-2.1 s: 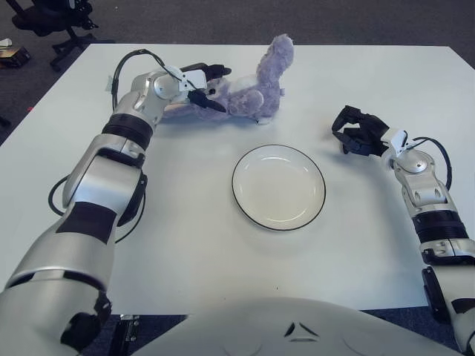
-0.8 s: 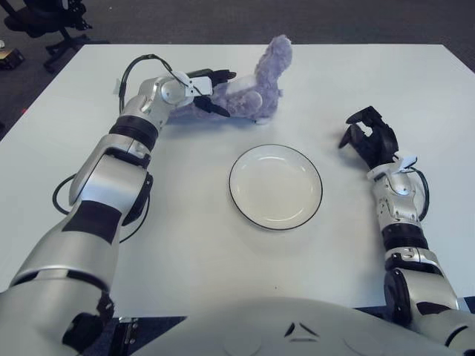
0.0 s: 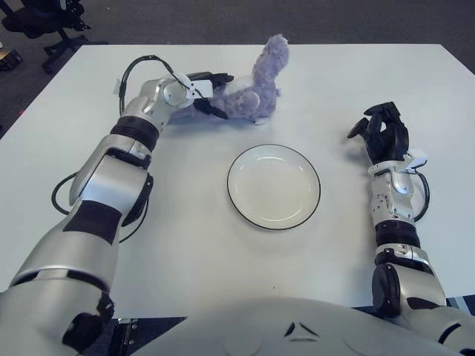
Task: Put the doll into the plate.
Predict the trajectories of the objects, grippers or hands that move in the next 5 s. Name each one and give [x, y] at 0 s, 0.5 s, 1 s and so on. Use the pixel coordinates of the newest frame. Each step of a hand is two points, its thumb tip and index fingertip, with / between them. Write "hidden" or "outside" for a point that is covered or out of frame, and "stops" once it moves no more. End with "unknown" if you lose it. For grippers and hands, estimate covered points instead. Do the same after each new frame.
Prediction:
purple plush rabbit: [230, 93] [228, 93] [224, 93] [219, 93] [217, 94] [216, 94] [214, 95] [212, 97] [211, 98] [219, 88] [237, 75]
left robot hand: [228, 118]/[234, 78] [226, 120]/[231, 79] [221, 125]/[227, 83] [216, 129]/[223, 87] [215, 130]/[221, 88] [216, 127]/[219, 88] [216, 126]/[217, 88] [213, 125]/[216, 88] [209, 125]/[213, 85] [209, 116]/[215, 72] [214, 107]/[229, 57]

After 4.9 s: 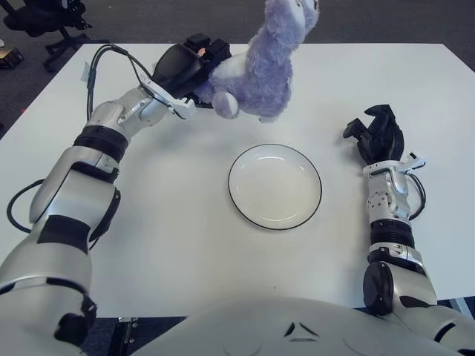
purple plush rabbit: [235, 73] [243, 80] [259, 90] [272, 107] [285, 122] [297, 133] [303, 140] [303, 145] [303, 150] [306, 152] [307, 154]
left robot hand: [213, 105]/[227, 56] [216, 112]/[235, 60] [223, 122]/[243, 70] [230, 134]/[256, 85] [238, 146]/[268, 99] [246, 158]/[277, 111] [251, 165]/[282, 119] [252, 170]/[283, 124] [255, 175]/[285, 129] [261, 175]/[293, 127] [267, 173]/[303, 122]
right robot hand: [344, 137]/[364, 112] [343, 137]/[363, 112] [343, 138]/[362, 113] [342, 139]/[360, 114] [341, 139]/[359, 114] [340, 139]/[358, 114] [339, 139]/[357, 114] stops

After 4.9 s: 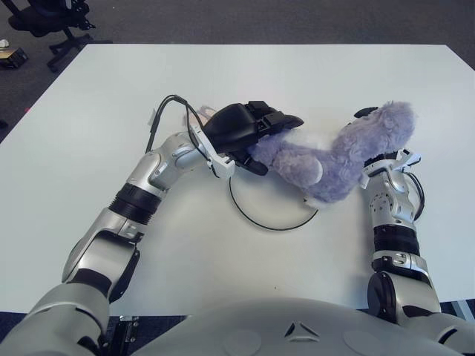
left robot hand: [266, 173]/[303, 122] [267, 172]/[305, 121] [267, 174]/[306, 120] [266, 171]/[304, 114] [254, 128]/[281, 73] [229, 80]/[247, 34] [200, 44]/[214, 10] [185, 48]/[192, 20] [179, 78]/[179, 53] [173, 109]/[165, 86] [174, 122]/[164, 101]

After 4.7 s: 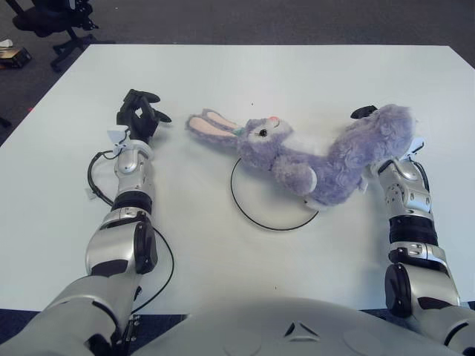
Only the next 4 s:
left robot hand: [171, 121]/[160, 99] [176, 123]/[166, 101] [182, 125]/[173, 103] [184, 125]/[176, 104] [190, 128]/[183, 107] [195, 133]/[189, 108] [196, 133]/[189, 105] [197, 137]/[191, 109] [197, 140]/[191, 112]

